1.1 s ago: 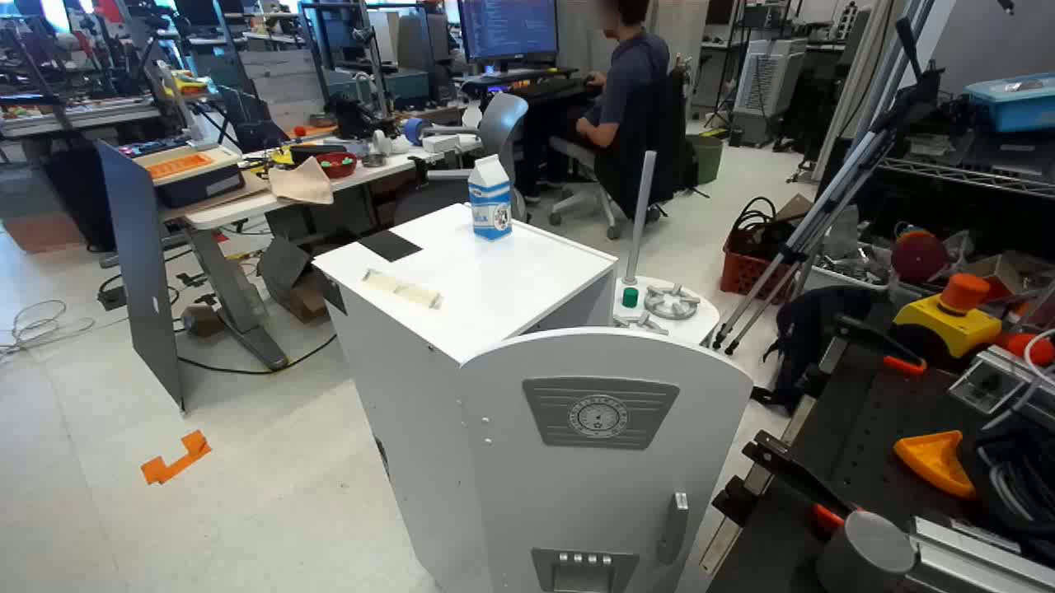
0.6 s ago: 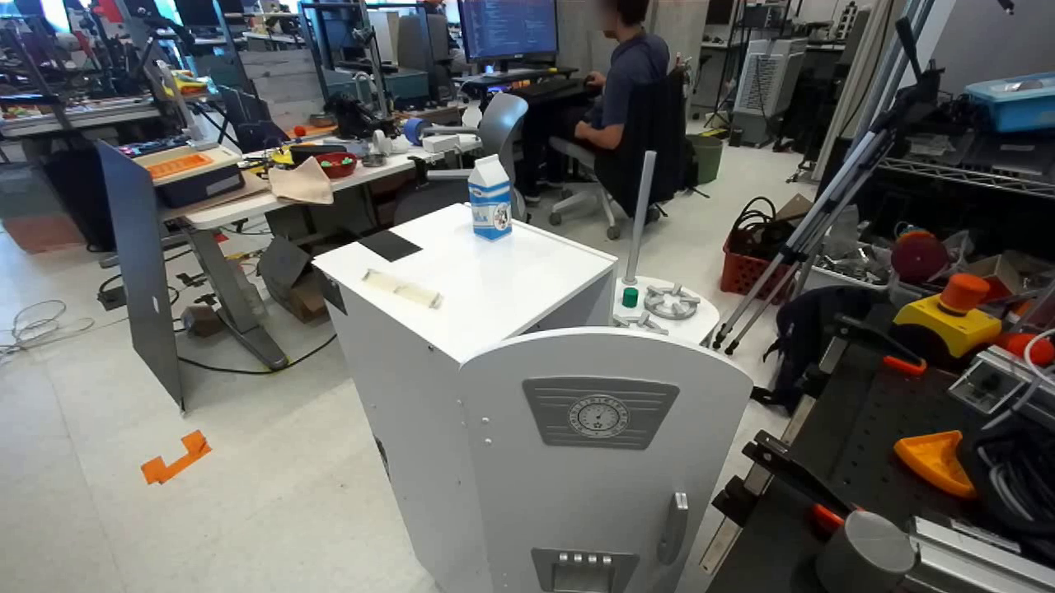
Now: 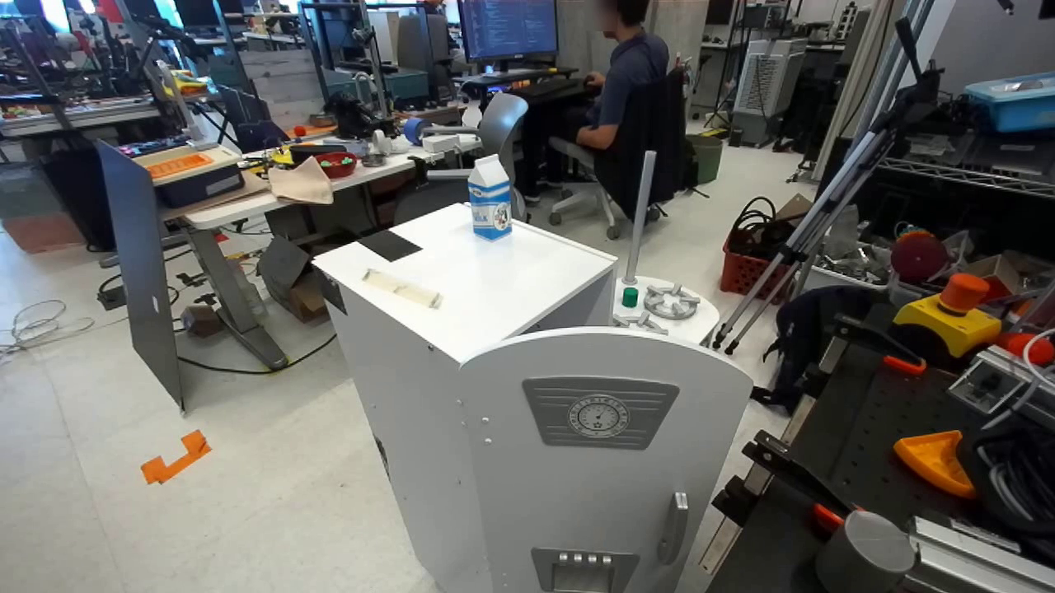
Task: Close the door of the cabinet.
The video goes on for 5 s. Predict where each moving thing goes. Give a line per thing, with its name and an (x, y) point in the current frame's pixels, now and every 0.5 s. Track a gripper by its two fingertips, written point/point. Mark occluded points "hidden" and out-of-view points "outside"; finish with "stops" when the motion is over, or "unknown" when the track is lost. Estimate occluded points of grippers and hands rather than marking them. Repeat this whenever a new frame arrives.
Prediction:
gray toy fridge cabinet door: (598, 473) (598, 473) (598, 473) (598, 473) (598, 473) (598, 473) (593, 460) (578, 435) (565, 422) (557, 415) (551, 411)
gripper: outside (1050, 13)/outside (968, 72)/(1012, 141) (872, 128)/(933, 196) (796, 196)/(882, 247) (708, 311)/(761, 372) (600, 344)/(605, 410) (584, 290)/(579, 354) (600, 252)/(594, 322) (605, 212)/(590, 284) (605, 203)/(578, 272)

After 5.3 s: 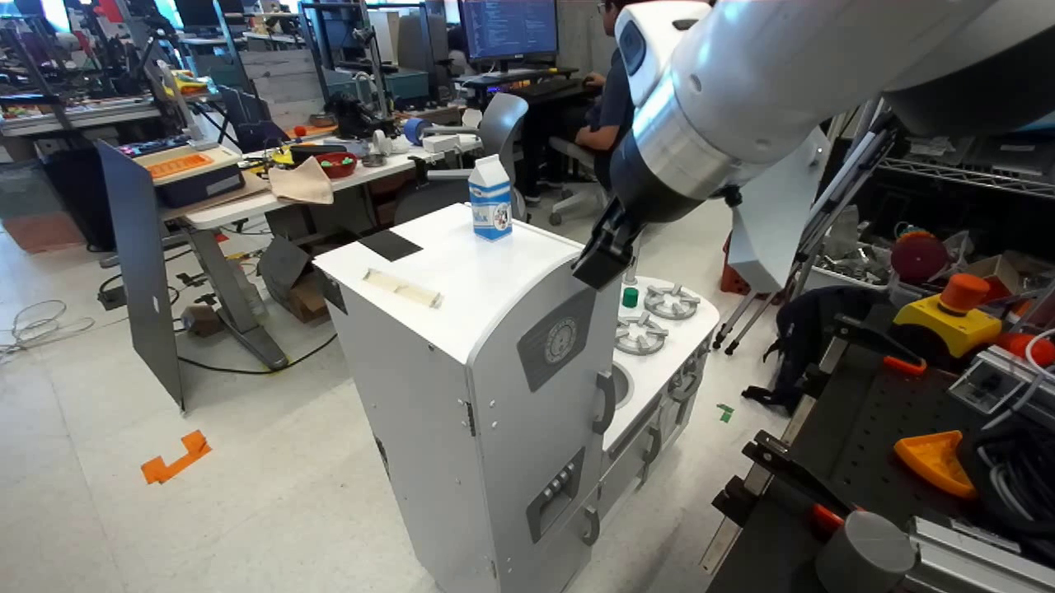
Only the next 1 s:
gripper: (612, 200)/(579, 267) (742, 280)/(711, 355) (764, 278)/(732, 354)

